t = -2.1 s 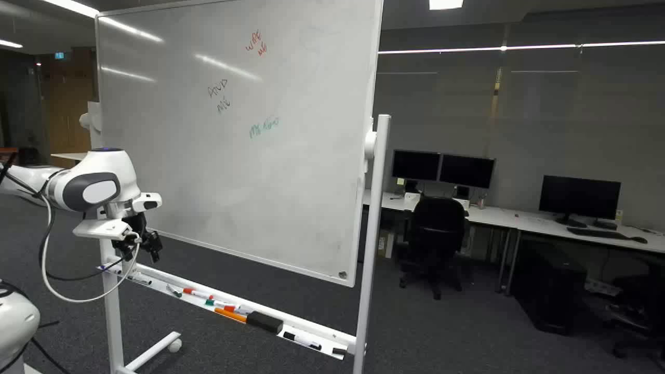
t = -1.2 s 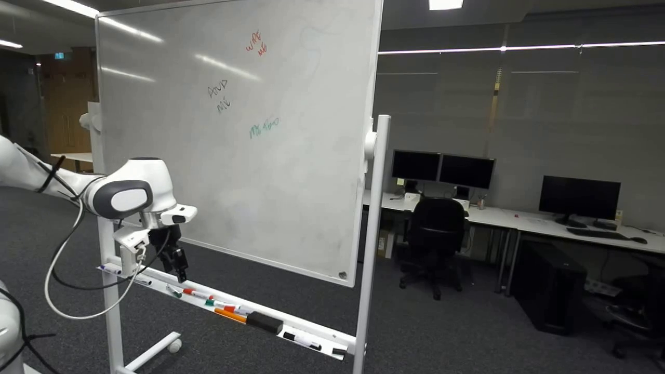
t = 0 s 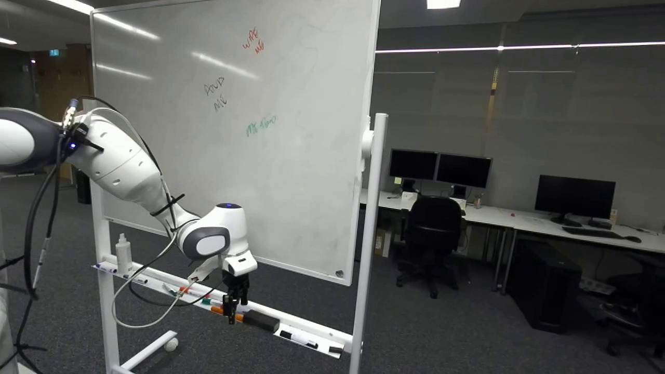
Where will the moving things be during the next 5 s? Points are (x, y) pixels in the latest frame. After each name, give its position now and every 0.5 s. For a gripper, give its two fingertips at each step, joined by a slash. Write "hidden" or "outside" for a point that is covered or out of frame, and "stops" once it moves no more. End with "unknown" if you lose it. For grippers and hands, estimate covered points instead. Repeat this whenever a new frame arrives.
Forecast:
gripper: (233, 324)/(243, 305) (238, 325)/(248, 307) (237, 323)/(250, 305) (242, 325)/(256, 310) (250, 327)/(264, 313) (256, 325)/(269, 310) (252, 322)/(265, 307) (250, 327)/(262, 311) (249, 331)/(261, 316) (253, 329)/(260, 320) (255, 319)/(261, 309)

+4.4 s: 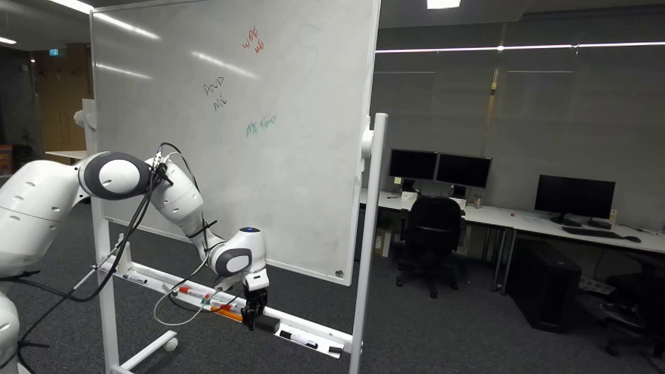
black whiteboard eraser: (262, 322) (261, 320) (260, 319) (259, 317) (260, 322) (260, 323) (260, 323) (259, 322) (258, 321) (251, 322) (237, 323)
gripper: (252, 330)/(259, 320) (255, 321)/(262, 312) (253, 318)/(259, 309) (250, 326)/(256, 316) (249, 331)/(257, 320) (250, 329)/(258, 317) (251, 327)/(261, 312) (253, 327)/(259, 317) (253, 326)/(259, 317) (242, 327)/(248, 316) (230, 330)/(233, 317)

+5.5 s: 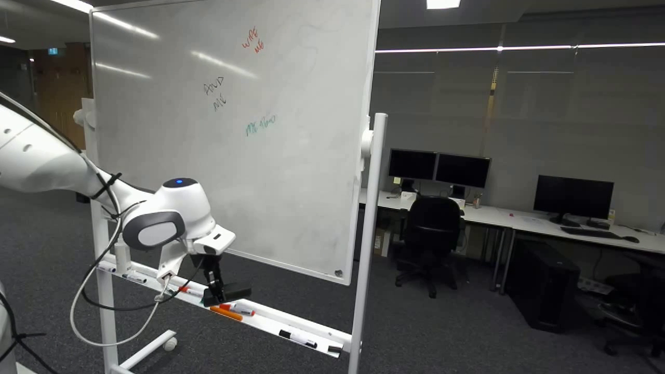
black whiteboard eraser: (226, 294) (203, 238) (189, 218) (187, 215) (200, 187) (232, 154) (240, 150) (242, 148) (240, 143) (238, 136) (239, 127)
gripper: (223, 301)/(221, 289) (202, 244)/(195, 237) (187, 222)/(179, 216) (187, 222)/(179, 216) (201, 194)/(192, 190) (237, 159)/(225, 157) (246, 156)/(234, 154) (246, 157)/(235, 155) (246, 148)/(234, 146) (242, 142)/(230, 141) (244, 136)/(232, 134)

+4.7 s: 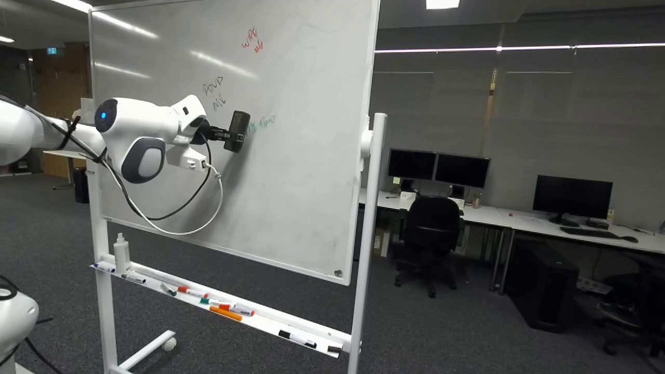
black whiteboard eraser: (237, 132) (241, 123) (246, 118) (249, 120) (250, 121) (254, 120) (264, 119) (272, 118) (278, 118) stops
gripper: (242, 138)/(230, 136) (245, 132)/(234, 130) (252, 123)/(240, 122) (254, 126)/(243, 125) (255, 126)/(243, 125) (259, 126)/(248, 125) (270, 125)/(258, 124) (279, 125)/(268, 124) (287, 125)/(276, 124) stops

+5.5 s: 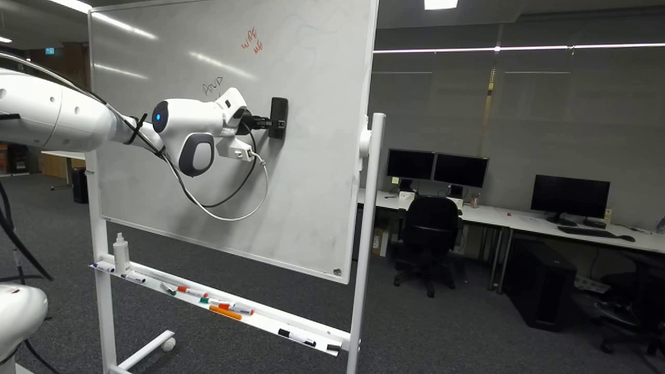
black whiteboard eraser: (279, 118) (267, 118) (256, 118) (242, 118) (228, 117) (213, 115) (207, 110) (207, 106) (207, 104) (209, 100) (212, 95)
gripper: (283, 124)/(272, 124) (274, 124)/(263, 124) (262, 124)/(251, 125) (248, 124)/(237, 125) (233, 122)/(222, 124) (219, 119)/(207, 121) (213, 115)/(200, 117) (214, 110)/(201, 112) (214, 109)/(202, 111) (215, 104)/(202, 106) (217, 100)/(205, 102)

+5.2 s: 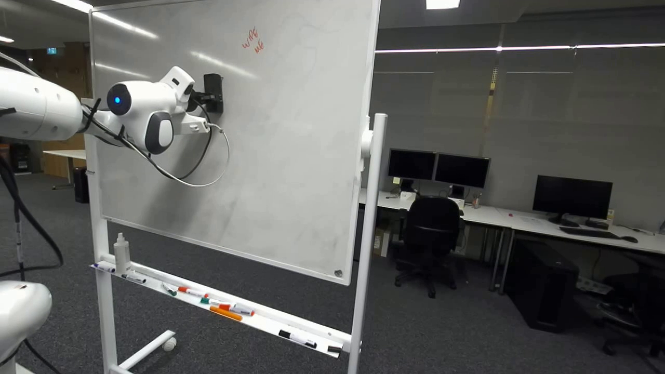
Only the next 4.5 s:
black whiteboard eraser: (213, 94) (219, 90) (221, 87) (215, 85) (203, 86) (194, 88) (192, 90) (198, 88) (210, 86) (230, 88)
gripper: (220, 98)/(208, 99) (230, 94)/(217, 95) (229, 92)/(216, 94) (222, 89)/(209, 90) (210, 89)/(197, 91) (198, 94)/(184, 96) (198, 94)/(185, 96) (207, 92)/(193, 93) (218, 91)/(204, 92) (236, 93)/(223, 93)

